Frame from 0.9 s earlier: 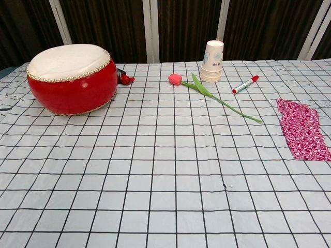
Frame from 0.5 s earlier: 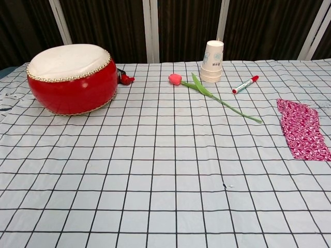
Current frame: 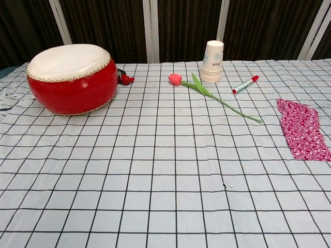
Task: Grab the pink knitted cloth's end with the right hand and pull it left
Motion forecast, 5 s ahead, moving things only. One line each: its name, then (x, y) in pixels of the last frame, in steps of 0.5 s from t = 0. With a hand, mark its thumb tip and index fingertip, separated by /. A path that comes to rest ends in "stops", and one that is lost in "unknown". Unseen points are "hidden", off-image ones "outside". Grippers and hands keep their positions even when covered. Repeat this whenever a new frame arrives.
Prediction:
pink patterned card: (310, 151) (310, 151) (310, 151) (310, 151) (310, 151) (311, 151) (311, 152) (321, 166) (328, 172) stops
gray robot hand with orange fingertip: outside outside outside outside outside (330, 163)/(311, 148) (330, 166)/(309, 153) (330, 181)/(322, 169) (330, 166)/(321, 151) (330, 152)/(314, 138) (330, 151)/(307, 141)

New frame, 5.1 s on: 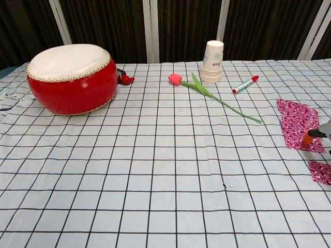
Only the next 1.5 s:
pink patterned card: (304, 142) (282, 144) (265, 146) (259, 147)
gray robot hand with orange fingertip: (329, 152)/(305, 143) (302, 154)/(280, 146) (289, 150)/(266, 141) (311, 140)/(284, 123)

